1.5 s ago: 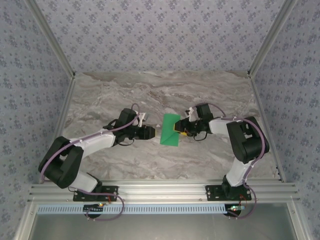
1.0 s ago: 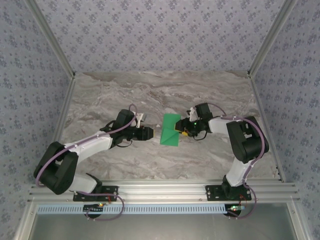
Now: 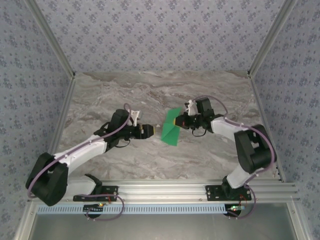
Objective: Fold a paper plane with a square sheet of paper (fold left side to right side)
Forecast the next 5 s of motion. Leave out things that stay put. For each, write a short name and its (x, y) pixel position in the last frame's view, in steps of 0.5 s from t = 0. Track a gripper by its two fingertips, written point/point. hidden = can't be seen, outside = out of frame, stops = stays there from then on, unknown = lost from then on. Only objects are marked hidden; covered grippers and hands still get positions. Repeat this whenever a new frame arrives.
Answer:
green paper sheet: (171, 127) (167, 119) (162, 111) (160, 109) (159, 117) (158, 127) (158, 136) stops
robot's left gripper: (146, 131)/(154, 130) (150, 119)/(156, 119) (158, 120)/(160, 120) (156, 121)/(156, 121) (154, 128)/(154, 128) (152, 140)/(153, 140) (159, 141)/(166, 145) (156, 130)/(168, 131) (140, 139)/(149, 135) (147, 139)/(154, 135) (151, 139)/(152, 139)
robot's right gripper: (173, 123)/(173, 123) (169, 113)/(169, 113) (165, 112)/(165, 112) (175, 111)/(180, 110) (217, 118)/(233, 120) (229, 122)/(246, 126) (227, 124)/(244, 127) (200, 126)/(209, 128) (168, 126)/(176, 126) (165, 126)/(172, 126) (161, 140)/(169, 136)

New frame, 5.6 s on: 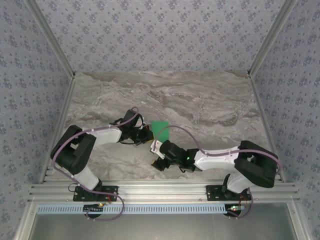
robot's left gripper: (154, 139)/(154, 139) (154, 139)/(154, 139) (151, 141)/(153, 140) (147, 131)/(149, 130) (162, 128)/(162, 128) (162, 130)/(162, 130) (162, 130)/(162, 130) (162, 130)/(162, 130) (162, 131)/(162, 130) (157, 124)/(158, 123) (161, 133)/(161, 133)
robot's right gripper: (154, 161)/(162, 148) (151, 153)/(155, 145) (154, 148)/(154, 148) (156, 149)/(156, 149) (156, 149)/(156, 149) (161, 143)/(161, 143) (166, 141)/(166, 141) stops

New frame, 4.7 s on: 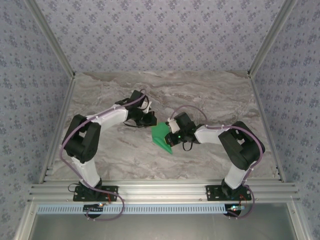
robot's left gripper: (156, 125)/(156, 125) (162, 137)/(162, 137) (161, 142)/(161, 142) (160, 142)/(160, 142) (160, 142)/(160, 142) (160, 142)/(160, 142) (160, 142)/(160, 142) (162, 144)/(162, 144) (163, 147)/(163, 147) (158, 145)/(158, 145) (147, 139)/(147, 139)
robot's right gripper: (166, 141)/(166, 141) (166, 141)/(166, 141) (166, 141)/(166, 141) (169, 136)/(173, 135) (163, 146)/(164, 145) (164, 150)/(165, 150) (167, 152)/(167, 152) stops

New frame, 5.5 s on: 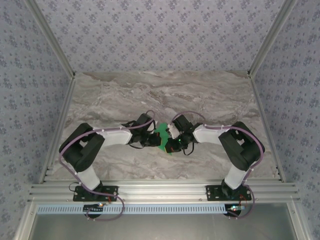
robot's left gripper: (160, 143)/(160, 143) (159, 144)/(159, 144) (159, 144)/(159, 144) (156, 142)/(157, 141) (144, 133)/(150, 131) (145, 140)/(152, 137) (153, 136)/(157, 134) (154, 133)/(158, 131) (155, 132)/(158, 129) (154, 133)/(157, 130) (153, 133)/(157, 130)
robot's right gripper: (167, 152)/(167, 152) (167, 152)/(167, 152) (171, 155)/(171, 155) (178, 160)/(179, 160) (164, 140)/(170, 138) (165, 139)/(170, 137) (167, 137)/(173, 135) (160, 145)/(167, 141) (159, 148)/(166, 143) (160, 146)/(166, 142) (162, 144)/(163, 143)

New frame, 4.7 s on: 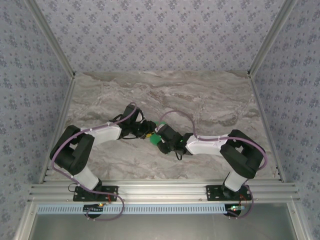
robot's left gripper: (153, 133)/(157, 130) (150, 130)/(155, 126) (143, 133)/(148, 129) (150, 140)/(154, 138) (154, 138)/(158, 135) stops
robot's right gripper: (161, 145)/(165, 142) (161, 145)/(162, 145) (162, 147)/(162, 146) (163, 146)/(163, 146) (163, 145)/(163, 144) (163, 145)/(163, 145) (163, 145)/(164, 145) (165, 137)/(168, 137) (162, 138)/(166, 138) (164, 139)/(164, 139) (166, 139)/(166, 139)

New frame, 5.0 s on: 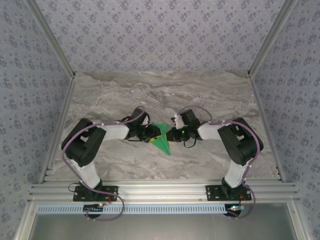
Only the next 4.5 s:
robot's left gripper: (156, 138)/(160, 135) (156, 138)/(160, 135) (158, 131)/(161, 130) (162, 131)/(164, 129) (161, 133)/(163, 132) stops
robot's right gripper: (166, 139)/(166, 139) (167, 139)/(167, 139) (166, 139)/(167, 139) (166, 139)/(166, 139) (166, 139)/(166, 139) (167, 136)/(170, 136) (161, 140)/(163, 141) (161, 147)/(163, 148) (162, 150)/(164, 150) (163, 153)/(165, 153)

